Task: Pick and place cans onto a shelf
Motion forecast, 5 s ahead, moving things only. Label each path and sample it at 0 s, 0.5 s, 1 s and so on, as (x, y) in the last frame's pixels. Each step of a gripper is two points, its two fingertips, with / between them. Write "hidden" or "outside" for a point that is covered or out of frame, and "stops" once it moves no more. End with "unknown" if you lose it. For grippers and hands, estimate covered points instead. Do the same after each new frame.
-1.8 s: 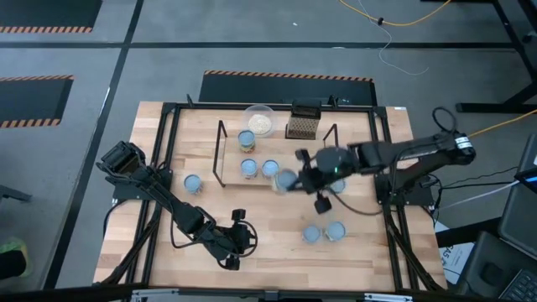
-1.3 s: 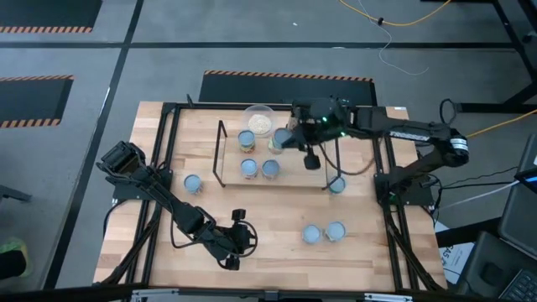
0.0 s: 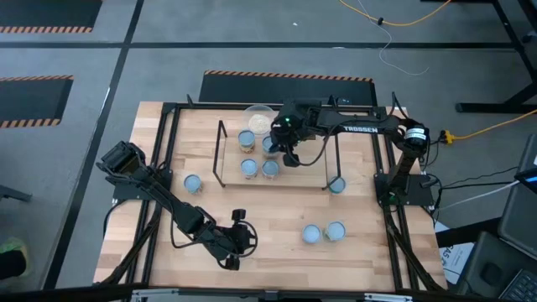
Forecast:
robot's right gripper: (270, 151)/(270, 151) (271, 153)/(271, 152) (271, 153)/(271, 152) (271, 155)/(270, 151) (271, 154)/(270, 149) (278, 145)/(277, 140) (301, 171)/(299, 166) (333, 207)/(332, 201) (345, 251)/(342, 245) (343, 246)/(341, 240) (341, 241)/(339, 235)

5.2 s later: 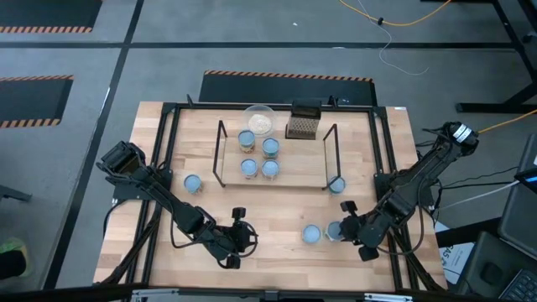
can with blue lid: (335, 231) (334, 232) (334, 232) (335, 234) (328, 224) (311, 194) (300, 153) (296, 144) (294, 147) stops
robot's right gripper: (341, 241)/(339, 235) (339, 241)/(337, 235) (339, 240)/(338, 236) (338, 240)/(338, 239) (338, 241)/(338, 240) (318, 202)/(318, 201) (305, 161)/(305, 160) (298, 149)/(298, 148) (294, 154)/(294, 153) stops

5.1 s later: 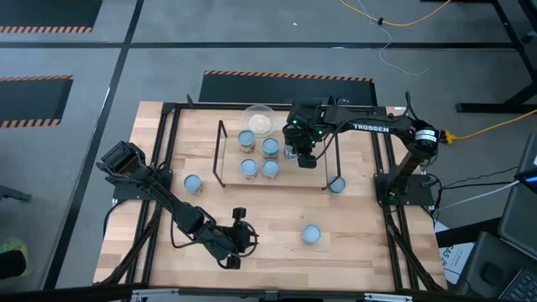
robot's left gripper: (259, 237)/(259, 243) (259, 237)/(259, 243) (259, 237)/(259, 243) (259, 237)/(259, 243) (259, 237)/(259, 243) (264, 237)/(263, 243) (274, 229)/(273, 235) (252, 204)/(253, 210) (216, 208)/(218, 212) (197, 189)/(199, 194) (192, 186)/(194, 191)
robot's right gripper: (293, 155)/(293, 153) (294, 156)/(293, 152) (293, 155)/(293, 151) (302, 147)/(301, 143) (320, 169)/(319, 164) (332, 183)/(330, 178) (335, 188)/(333, 183) (336, 192)/(334, 187) stops

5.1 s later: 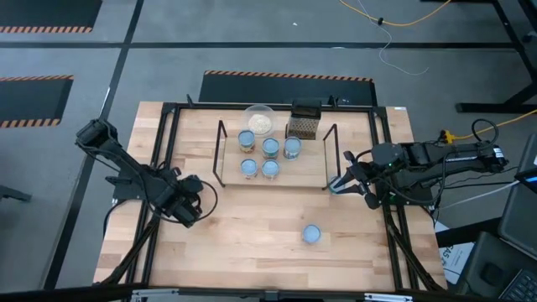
robot's left gripper: (192, 187)/(194, 191) (192, 185)/(194, 189) (195, 188)/(195, 189) (209, 205)/(209, 205) (253, 220)/(253, 220) (291, 229)/(291, 229) (290, 229)/(290, 229) (286, 226)/(286, 226) (286, 225)/(286, 226) stops

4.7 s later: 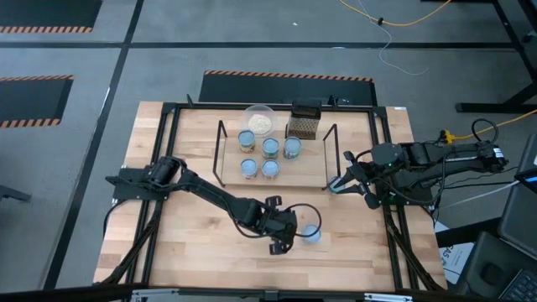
can with blue lid: hidden hidden (281, 220) (281, 220) (281, 220) (281, 220) (281, 220) (281, 220) (282, 219) (288, 216) (296, 194)
robot's left gripper: (287, 224)/(288, 228) (286, 219)/(286, 223) (261, 203)/(261, 207) (236, 217)/(237, 221) stops
robot's right gripper: (336, 194)/(334, 189) (328, 193)/(326, 188) (304, 215)/(301, 210) (282, 229)/(280, 224) (277, 233)/(276, 228) (278, 233)/(276, 229) (277, 227)/(276, 222) (278, 229)/(277, 224) (278, 227)/(277, 224) (287, 225)/(287, 224) (298, 203)/(298, 203)

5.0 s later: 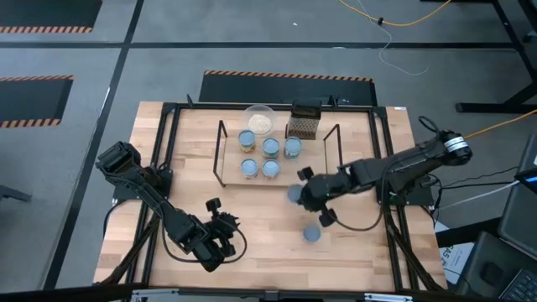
can with blue lid: (296, 194) (296, 177) (294, 172) stops
robot's right gripper: (298, 203)/(298, 203) (298, 183)/(298, 182) (296, 179)/(296, 178) (297, 178)/(297, 177) (297, 178)/(297, 176) (297, 178)/(296, 176) (296, 190)/(294, 188) (320, 233)/(317, 231) (323, 245)/(321, 243) (323, 247)/(318, 242) (322, 246)/(316, 239)

